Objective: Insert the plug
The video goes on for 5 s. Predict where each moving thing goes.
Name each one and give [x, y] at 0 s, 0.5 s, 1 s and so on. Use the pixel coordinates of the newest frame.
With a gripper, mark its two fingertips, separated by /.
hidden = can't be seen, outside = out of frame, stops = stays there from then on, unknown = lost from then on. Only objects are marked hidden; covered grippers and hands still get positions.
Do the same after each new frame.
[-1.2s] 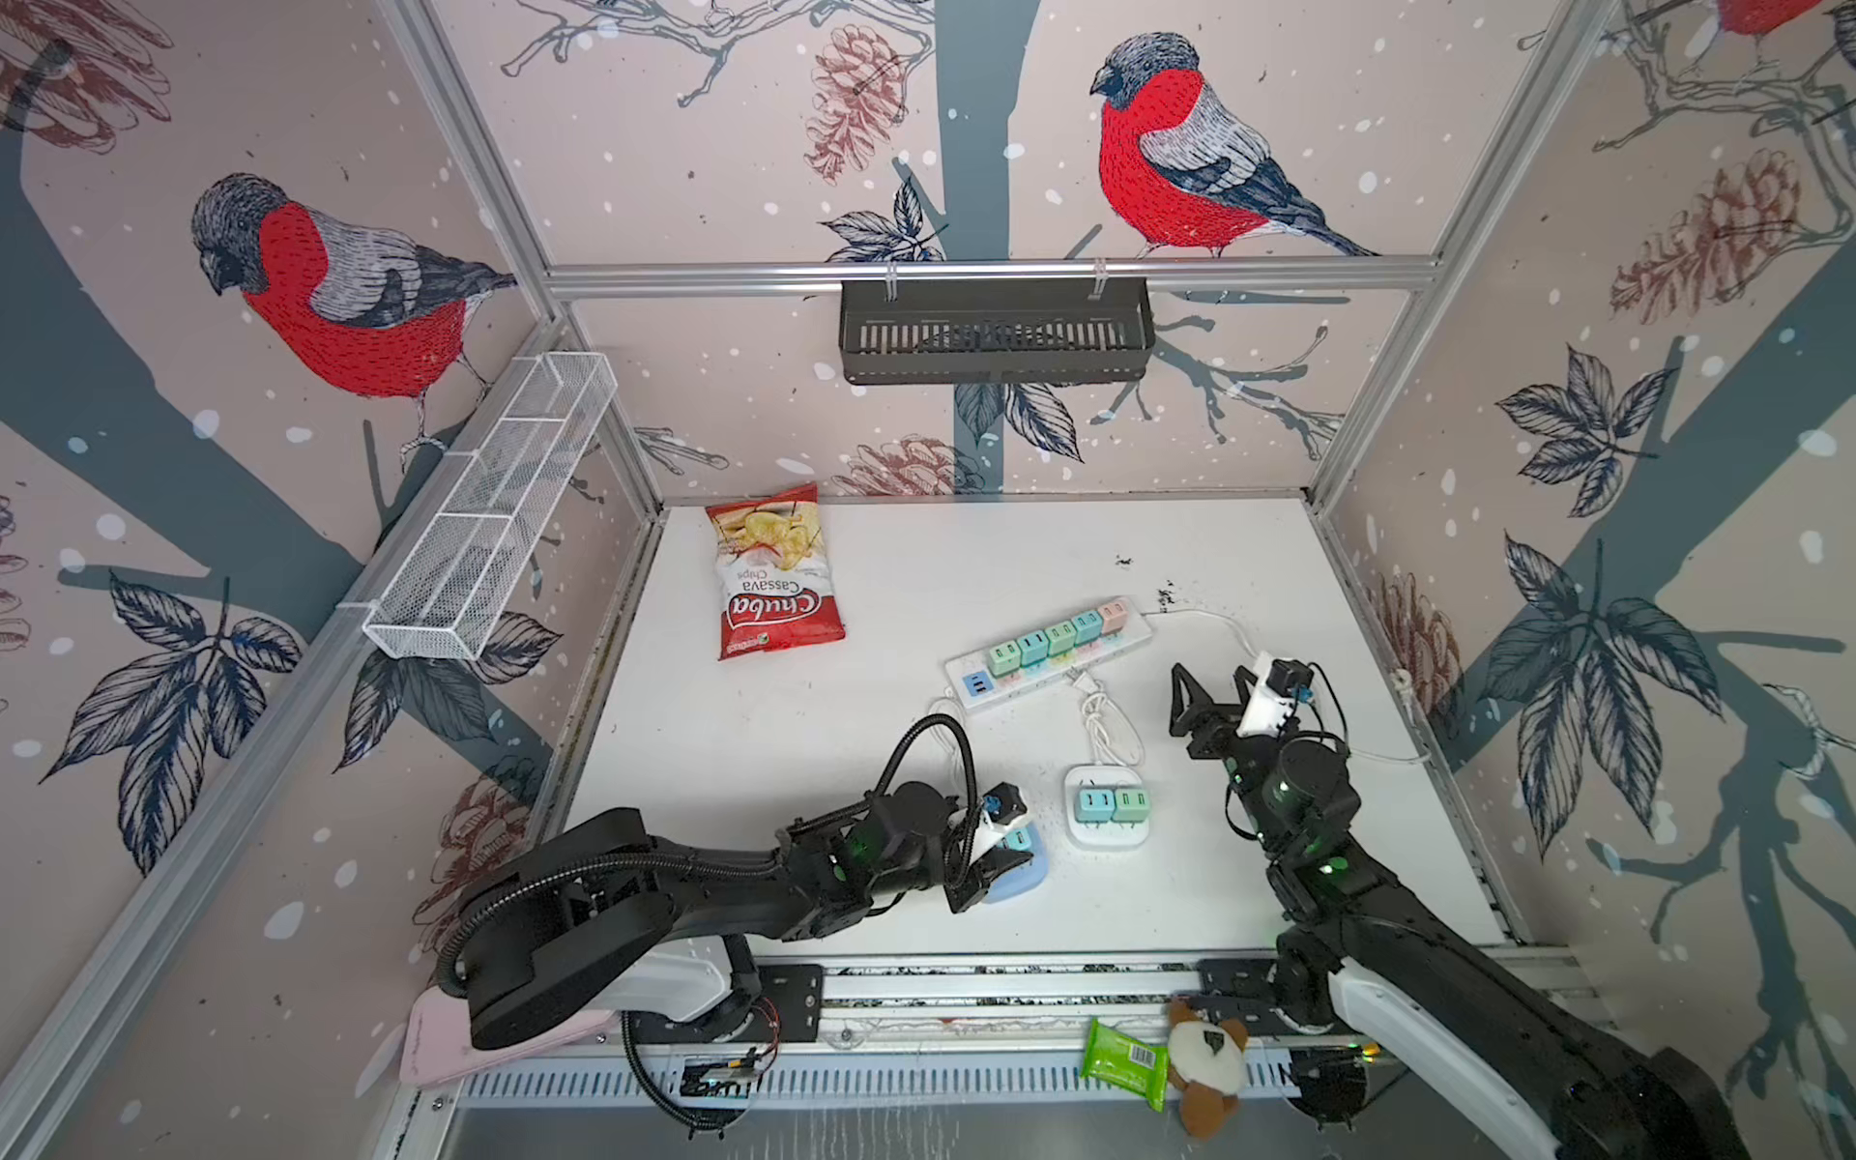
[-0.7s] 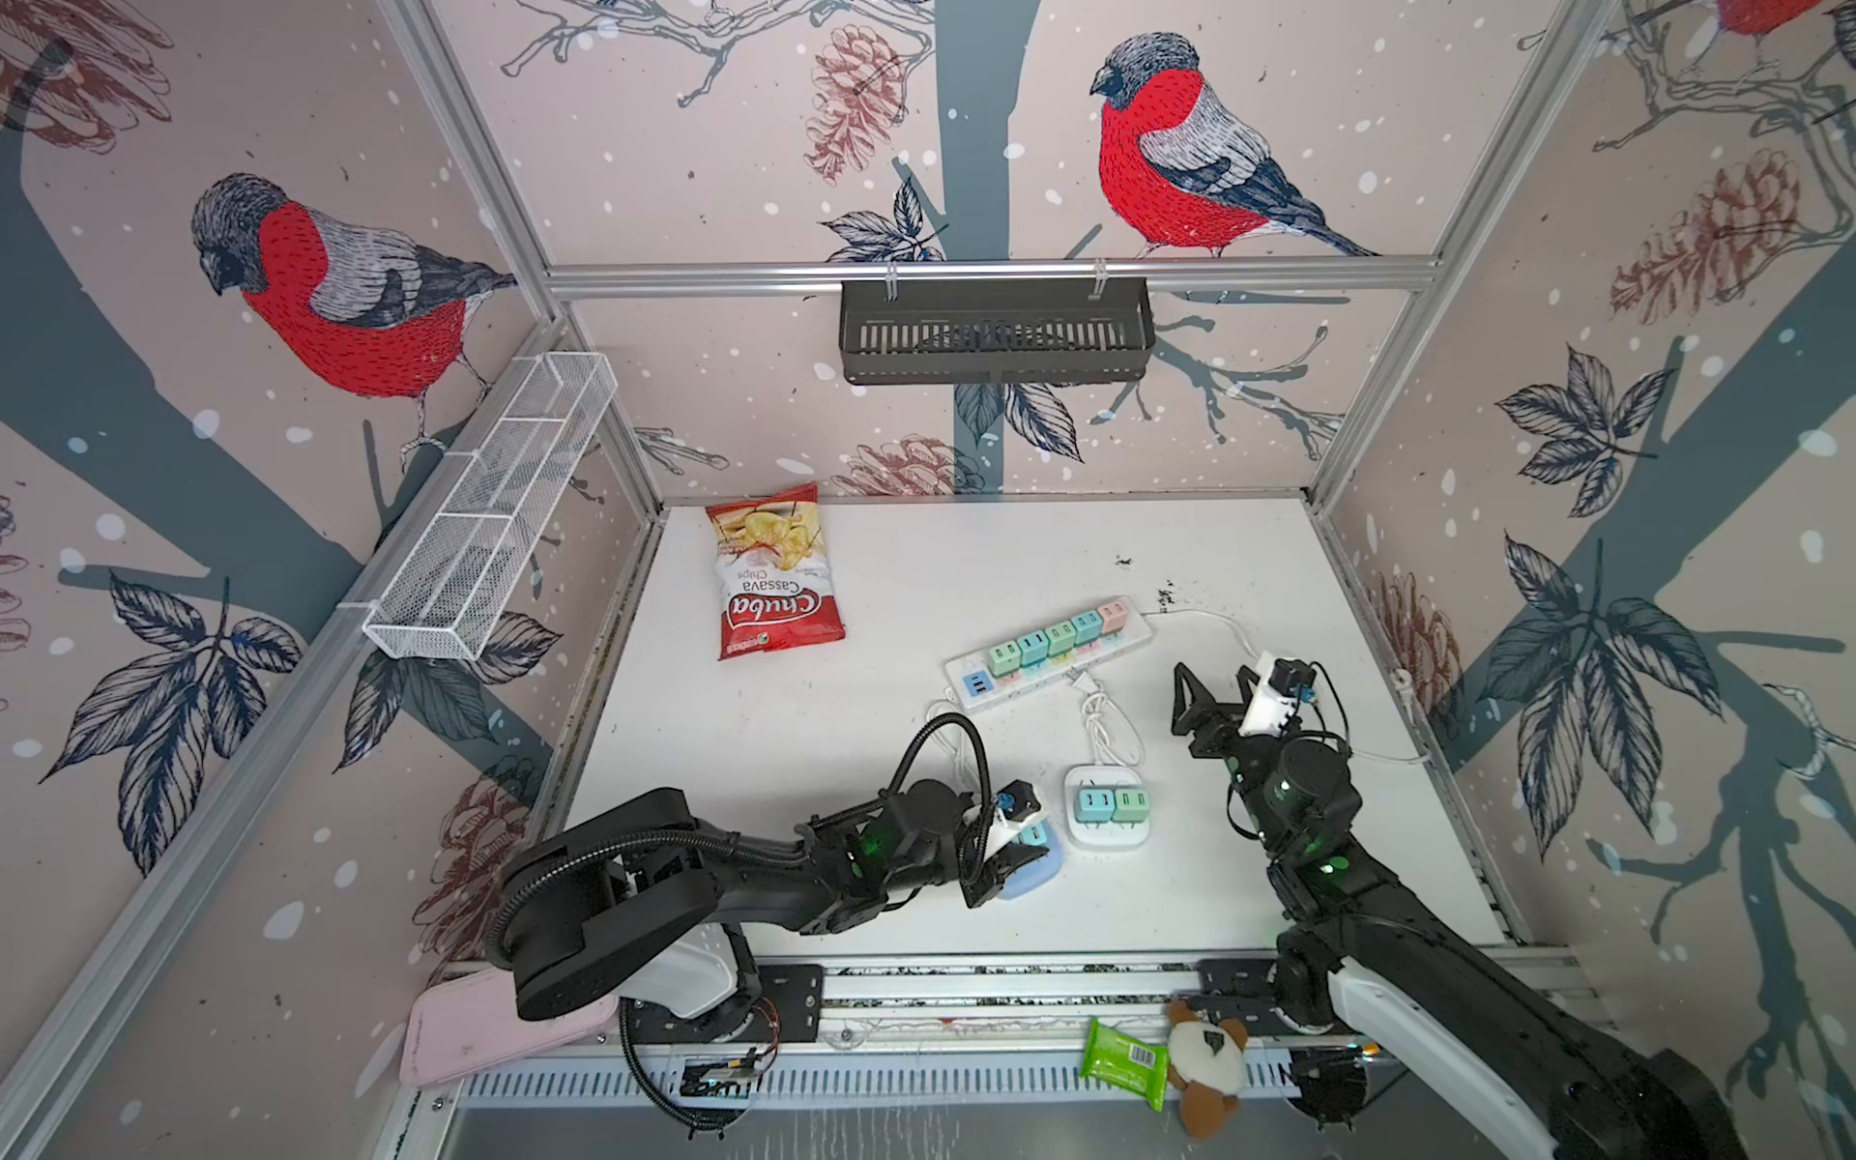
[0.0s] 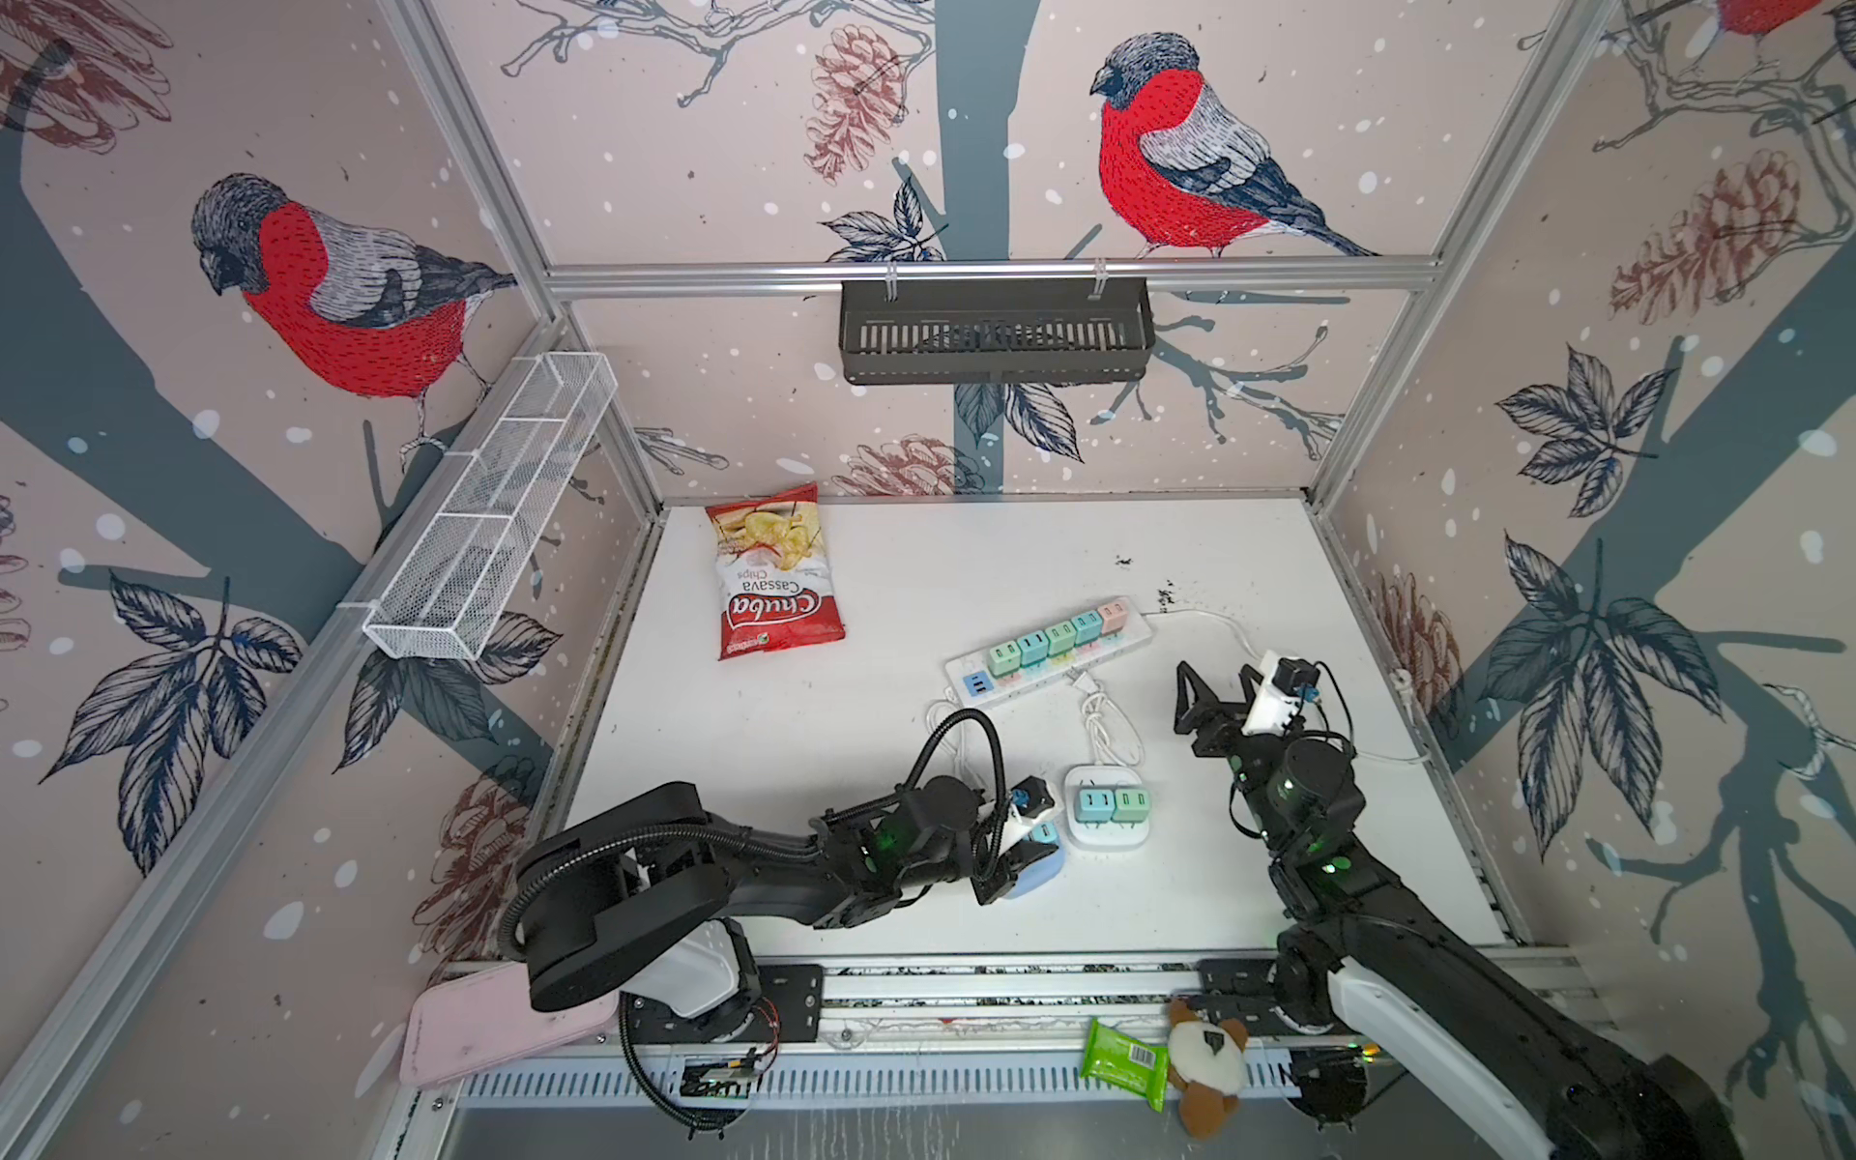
robot's left gripper: [1045, 826]/[1055, 849] [1050, 813]/[1061, 834] [1053, 803]/[1065, 824] [1023, 816]/[1035, 837] [1028, 818]/[1040, 839] [982, 739]/[1032, 807] [764, 654]/[846, 663] [705, 686]/[779, 668] [690, 679]/[762, 660] [702, 661]/[775, 646] [705, 660]/[778, 646]
robot's right gripper: [1182, 665]/[1241, 668] [1181, 665]/[1240, 667] [1183, 664]/[1241, 667] [1184, 665]/[1242, 668] [1184, 665]/[1242, 668] [1186, 652]/[1253, 662] [1238, 589]/[1311, 620] [1244, 623]/[1323, 647] [1209, 649]/[1285, 657] [1236, 654]/[1312, 670] [1237, 643]/[1313, 661]

